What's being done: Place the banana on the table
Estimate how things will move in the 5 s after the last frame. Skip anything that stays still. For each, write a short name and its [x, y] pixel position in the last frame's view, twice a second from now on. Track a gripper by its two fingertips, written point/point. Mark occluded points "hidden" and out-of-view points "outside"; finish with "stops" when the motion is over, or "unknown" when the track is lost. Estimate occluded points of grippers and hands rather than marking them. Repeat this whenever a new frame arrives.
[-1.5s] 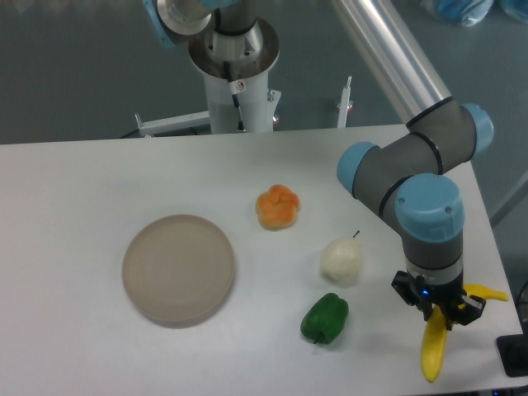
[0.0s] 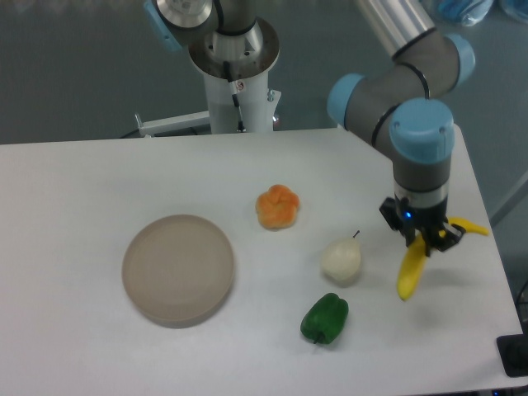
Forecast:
yellow banana: [428, 249] [402, 210] [380, 191] [363, 188] [353, 193] [352, 196] stops
gripper: [431, 251]/[416, 245] [400, 212]/[388, 204] [382, 187]/[373, 178] [359, 188]/[350, 180] [353, 195]/[343, 186] [351, 197]/[341, 188] [352, 199]/[341, 189] [354, 200]/[341, 187] [376, 206]/[346, 180] [412, 230]/[371, 210] [428, 255]/[385, 232]

